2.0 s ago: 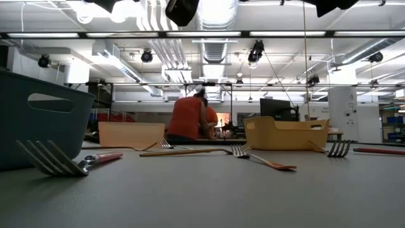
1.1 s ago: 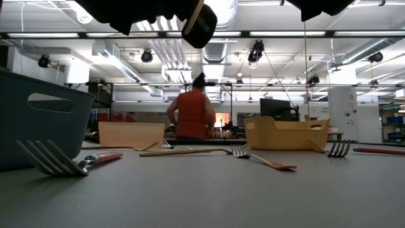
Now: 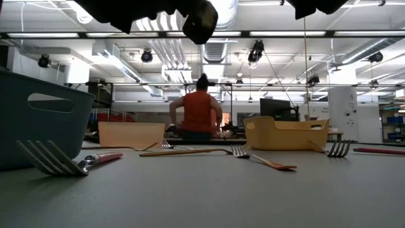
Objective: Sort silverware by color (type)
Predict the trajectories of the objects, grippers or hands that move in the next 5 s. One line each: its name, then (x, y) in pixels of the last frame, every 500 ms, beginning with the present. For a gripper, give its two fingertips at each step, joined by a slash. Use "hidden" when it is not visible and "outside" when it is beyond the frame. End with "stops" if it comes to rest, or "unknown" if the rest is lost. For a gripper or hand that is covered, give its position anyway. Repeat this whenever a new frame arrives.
gold fork: (199, 11) (216, 36) (232, 61) (248, 86) (238, 68) (231, 60) (229, 67) (227, 73) stops
robot's left gripper: outside (211, 4)/outside (194, 29)/(194, 28) (187, 53)/(188, 52) (197, 42)/(197, 39) (210, 52)/(211, 49) (212, 54)/(214, 51) (230, 59)/(235, 54) (232, 66)/(237, 64) (226, 63)/(232, 63) (228, 70)/(234, 70)
robot's right gripper: outside outside (245, 56)/(245, 56) (245, 73)/(245, 73) (245, 49)/(245, 49) (240, 48)/(240, 48) (237, 50)/(237, 50) (236, 55)/(236, 56) stops

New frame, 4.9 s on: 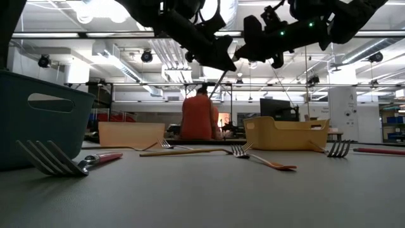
gold fork: (225, 72) (224, 72) (221, 72) (221, 68) (222, 66) (224, 59) (223, 60) (228, 62) (255, 79) (254, 85) (252, 91)
robot's left gripper: (228, 69)/(234, 69) (230, 70)/(232, 70) (231, 70)/(231, 70) (232, 64)/(232, 64) (232, 63)/(232, 63) (235, 54)/(235, 54) (233, 58)/(233, 58) (239, 58)/(239, 58) (264, 75)/(264, 75) (266, 99)/(266, 99) (269, 96)/(269, 96)
robot's right gripper: (235, 55)/(235, 55) (234, 55)/(234, 55) (234, 55)/(234, 55) (233, 54)/(235, 56) (237, 46)/(243, 52) (243, 35)/(250, 41) (257, 24)/(263, 31) (267, 21)/(270, 27) (280, 24)/(281, 29) (281, 29)/(282, 33) (279, 31)/(282, 36)

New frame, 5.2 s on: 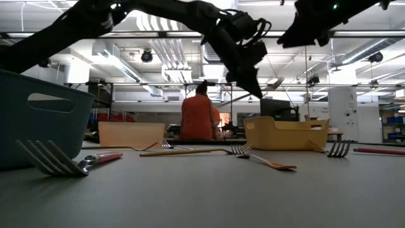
gold fork: (252, 93) (225, 83) (198, 72) (188, 67) (186, 67) (184, 67) (187, 70) (213, 77) (254, 88) (272, 99) (285, 109)
robot's left gripper: (258, 95)/(258, 95) (226, 101)/(226, 101) (199, 85)/(199, 85) (196, 73)/(196, 73) (189, 72)/(189, 72) (192, 72)/(192, 72) (191, 73)/(191, 73) (193, 71)/(193, 71) (186, 56)/(186, 56) (165, 37)/(166, 36) (160, 36)/(161, 36)
robot's right gripper: (277, 45)/(282, 48) (261, 60)/(264, 65) (251, 76)/(257, 85) (225, 52)/(229, 64) (205, 61)/(210, 71) (199, 63)/(202, 69) (201, 65)/(201, 66) (222, 75)/(222, 76) (269, 75)/(269, 75) (293, 96)/(293, 96) (291, 106)/(291, 106)

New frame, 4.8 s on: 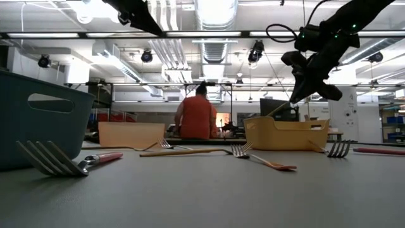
gold fork: (283, 106) (288, 113) (290, 118) hidden hidden hidden hidden hidden hidden hidden hidden
robot's left gripper: (160, 34)/(161, 34) (160, 37)/(161, 37) (160, 37)/(161, 37) (162, 36)/(163, 35) (153, 51)/(154, 50) (136, 86)/(136, 85) (125, 99)/(127, 97) (133, 89)/(134, 86) (139, 39)/(138, 34) (127, 15)/(125, 8) (126, 14)/(124, 7)
robot's right gripper: (292, 102)/(292, 102) (292, 113)/(293, 113) (293, 115)/(295, 116) (289, 108)/(296, 112) (262, 84)/(267, 90) (233, 51)/(233, 57) (231, 46)/(231, 52) (225, 34)/(227, 40) (237, 32)/(240, 41) (314, 67)/(314, 75) outside

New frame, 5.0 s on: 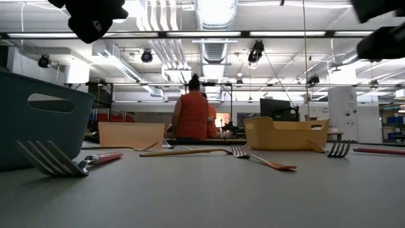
red-handled fork: hidden hidden hidden (392, 148) (351, 118) (281, 69) (211, 19) (205, 20) (199, 21) (193, 22) (182, 19)
robot's left gripper: (126, 14)/(124, 7) (127, 14)/(124, 6) (127, 14)/(124, 6) (127, 14)/(124, 6) (129, 7)/outside outside outside outside outside (207, 4)/(207, 2) (192, 21)/(193, 20)
robot's right gripper: outside outside outside outside (345, 69)/(345, 69) outside outside outside outside outside outside

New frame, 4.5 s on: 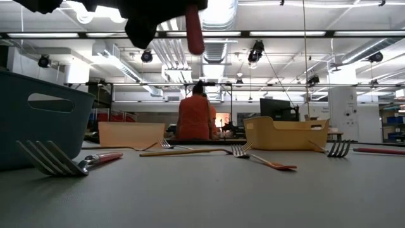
red-handled fork: (193, 22) (182, 19) (172, 16) (161, 13) (164, 11) (166, 10) (167, 10) (168, 11) hidden hidden hidden
robot's left gripper: (207, 4)/(207, 2) (192, 21)/(193, 20) outside outside outside outside outside outside outside outside outside

